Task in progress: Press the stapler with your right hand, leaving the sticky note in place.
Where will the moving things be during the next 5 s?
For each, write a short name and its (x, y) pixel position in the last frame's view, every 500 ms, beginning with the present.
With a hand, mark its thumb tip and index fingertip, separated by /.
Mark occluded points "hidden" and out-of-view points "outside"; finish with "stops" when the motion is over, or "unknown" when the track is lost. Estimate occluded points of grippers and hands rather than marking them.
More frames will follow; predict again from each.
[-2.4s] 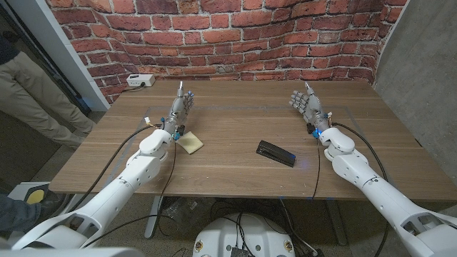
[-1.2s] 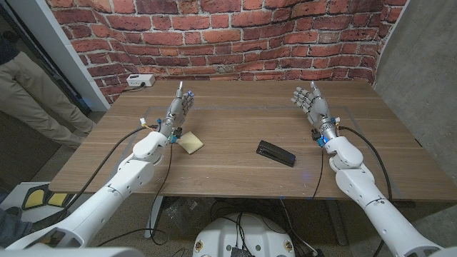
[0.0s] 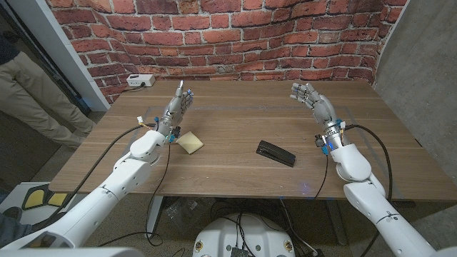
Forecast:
right robot hand: (308, 84)/(294, 84) (299, 92)/(289, 86) (290, 99)/(283, 88) (282, 111)/(277, 95) (275, 122)/(271, 101) (271, 130)/(267, 109) (267, 138)/(262, 117) (264, 146)/(258, 125) (263, 148)/(257, 129) (264, 150)/(258, 133) (264, 151)/(260, 136)

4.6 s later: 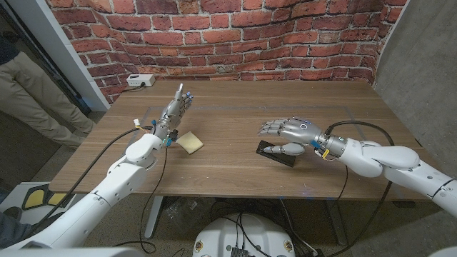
right robot hand: (264, 150)/(258, 133) (264, 152)/(260, 137) (265, 154)/(261, 140) (267, 155)/(262, 142) (268, 156)/(263, 144) stops

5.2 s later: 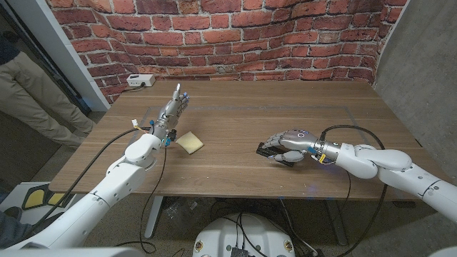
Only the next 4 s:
right robot hand: (268, 158)/(263, 147) (268, 157)/(263, 147) (267, 155)/(263, 145) (266, 151)/(263, 140) (266, 145)/(263, 133) (267, 137)/(264, 126) (268, 129)/(265, 118) (274, 115)/(270, 105) (283, 97)/(280, 92)

